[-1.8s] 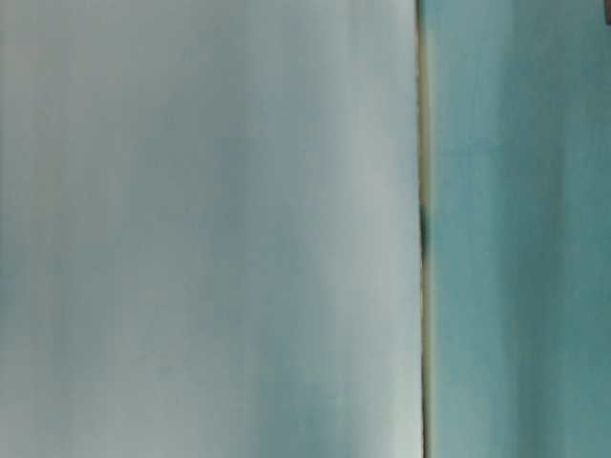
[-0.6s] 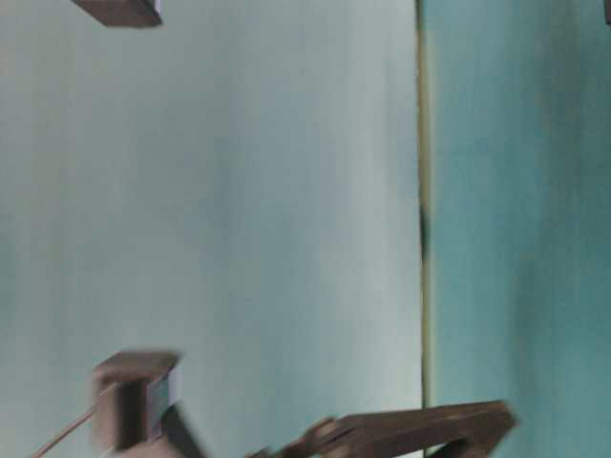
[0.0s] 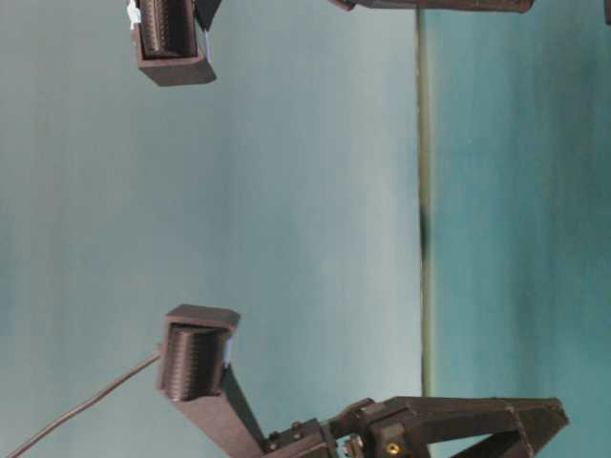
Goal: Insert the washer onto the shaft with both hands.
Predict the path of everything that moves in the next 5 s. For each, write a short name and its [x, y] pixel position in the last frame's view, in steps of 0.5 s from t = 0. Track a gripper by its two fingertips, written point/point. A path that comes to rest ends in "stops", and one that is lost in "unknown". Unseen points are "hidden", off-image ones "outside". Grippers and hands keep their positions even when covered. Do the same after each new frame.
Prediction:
left gripper: [560, 406]/[566, 419] [579, 398]/[583, 418] [597, 391]/[601, 417] [609, 385]/[609, 415] [604, 382]/[609, 405] [609, 386]/[609, 410] [609, 387]/[609, 412] [609, 387]/[609, 413] [609, 387]/[609, 413] [609, 387]/[609, 413] [609, 382]/[609, 405]
right gripper: [531, 3]/[527, 0] [550, 11]/[545, 5] [568, 18]/[563, 10] [588, 28]/[582, 16] [608, 20]/[606, 3] [609, 22]/[609, 0] [609, 22]/[609, 0] [603, 25]/[606, 3] [602, 22]/[606, 1] [601, 17]/[607, 0] [601, 16]/[607, 0]

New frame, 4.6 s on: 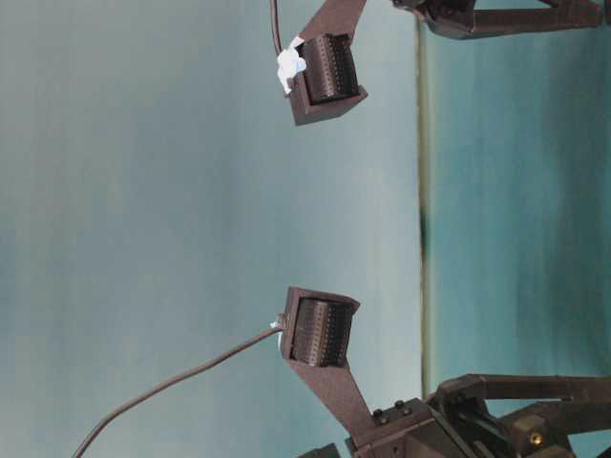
dark threaded steel shaft: [609, 10] [609, 10] [609, 11] [609, 15] [606, 19] [585, 38] [564, 58] [537, 81] [508, 104] [479, 128] [475, 175]
thick silver washer: hidden hidden hidden hidden hidden hidden [548, 367] [509, 348] [461, 325] [413, 301] [412, 262]
left gripper: [609, 387]/[609, 413] [609, 381]/[609, 404] [609, 381]/[609, 396] [609, 384]/[609, 394] [606, 383]/[607, 394] [580, 373]/[589, 387] [555, 364]/[570, 381] [509, 343]/[524, 356] [460, 319]/[472, 326] [410, 296]/[420, 297] [409, 256]/[417, 254]
right gripper: [601, 16]/[607, 0] [601, 16]/[607, 0] [604, 15]/[609, 0] [609, 12]/[609, 0] [608, 12]/[609, 1] [593, 21]/[599, 8] [578, 29]/[589, 15] [554, 51]/[568, 38] [528, 77]/[544, 65] [502, 102]/[520, 92] [498, 152]/[518, 143]

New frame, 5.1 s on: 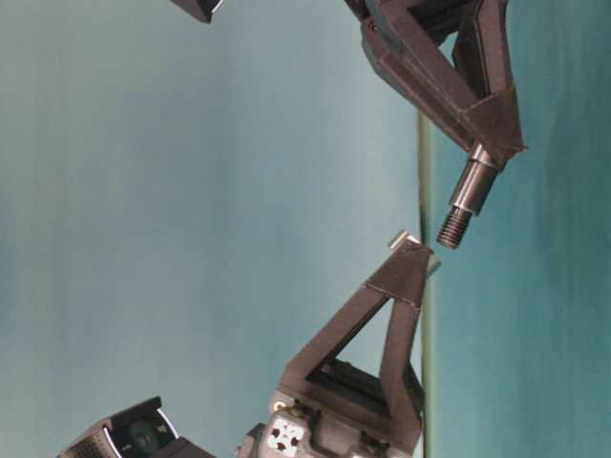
dark threaded steel shaft: [475, 185] [462, 189] [460, 190] [457, 189] [468, 174] [477, 161] [495, 166] [502, 175] stops
thick silver washer: [414, 254] [419, 254] [424, 256] [430, 241] [438, 206] [437, 183] [473, 187] [500, 190] [505, 179] [508, 174] [510, 172]
left gripper: [411, 248]/[419, 245] [416, 248]/[424, 245] [421, 250]/[430, 247] [429, 236]/[436, 230] [438, 201]/[444, 193] [438, 178]/[445, 169] [474, 182]/[481, 174] [501, 184]/[508, 175] [508, 171]/[514, 161] [511, 167]/[518, 158] [511, 163]/[515, 153]
right gripper: [498, 162]/[518, 154] [484, 169]/[503, 160] [482, 169]/[500, 161] [476, 171]/[495, 163] [490, 166]/[512, 156] [501, 159]/[524, 151] [516, 156]/[538, 148] [523, 159]/[544, 149] stops

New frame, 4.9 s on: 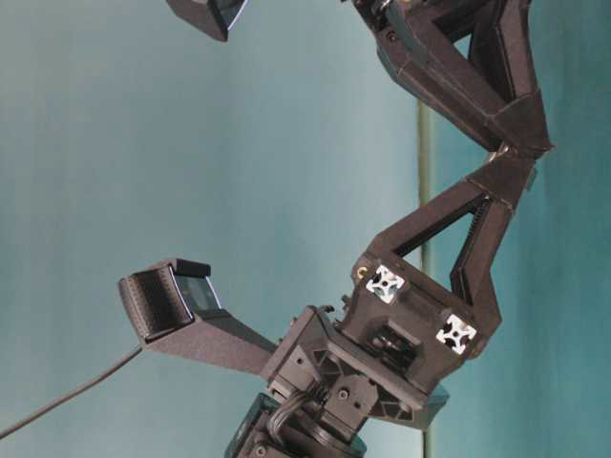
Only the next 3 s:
left gripper: [514, 164]/[521, 156] [502, 158]/[492, 145] [478, 225]/[481, 213] [455, 358]/[475, 373] [450, 416]/[477, 446] [458, 417]/[488, 447] [466, 418]/[499, 448]

